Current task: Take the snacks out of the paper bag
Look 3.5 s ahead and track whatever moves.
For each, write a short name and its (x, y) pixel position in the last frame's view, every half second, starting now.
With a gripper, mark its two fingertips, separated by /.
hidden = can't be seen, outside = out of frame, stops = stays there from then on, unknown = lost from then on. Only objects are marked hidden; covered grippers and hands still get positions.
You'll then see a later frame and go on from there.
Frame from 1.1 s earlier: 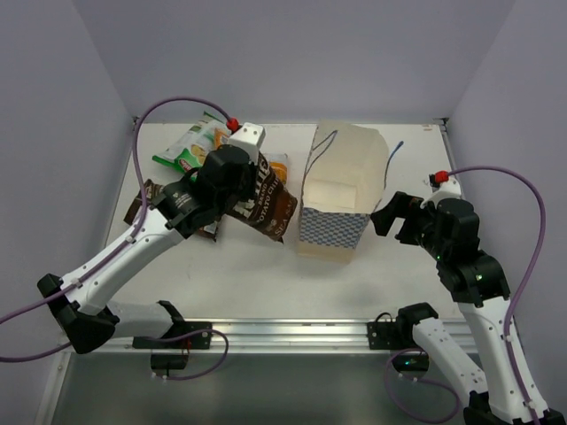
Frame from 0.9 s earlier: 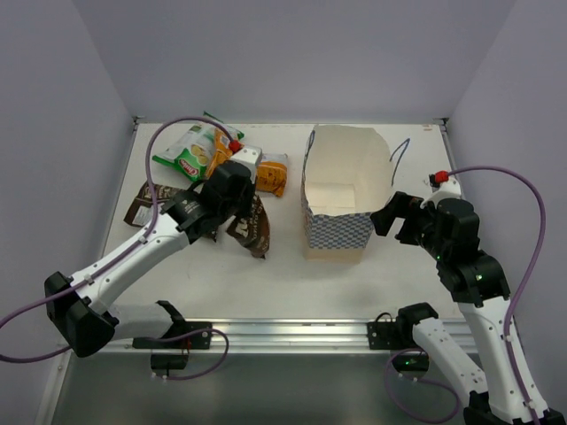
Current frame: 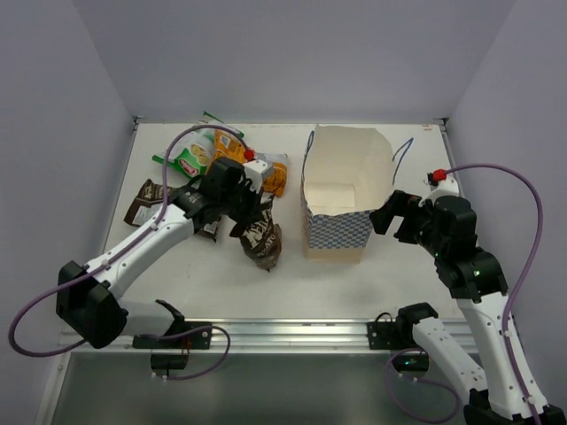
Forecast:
robot's left gripper: (261, 218)/(261, 218) (227, 208)/(237, 212) (235, 212)/(254, 219) (197, 166)/(232, 168) (106, 144)/(154, 138) (31, 180)/(85, 164) (9, 195)/(62, 175) (11, 199)/(63, 178)
robot's right gripper: (372, 214)/(403, 220) (373, 214)/(404, 220) (373, 213)/(404, 219) (386, 197)/(421, 202) (445, 181)/(490, 188) (467, 184)/(516, 191) (471, 184)/(521, 192) (474, 181)/(524, 189)

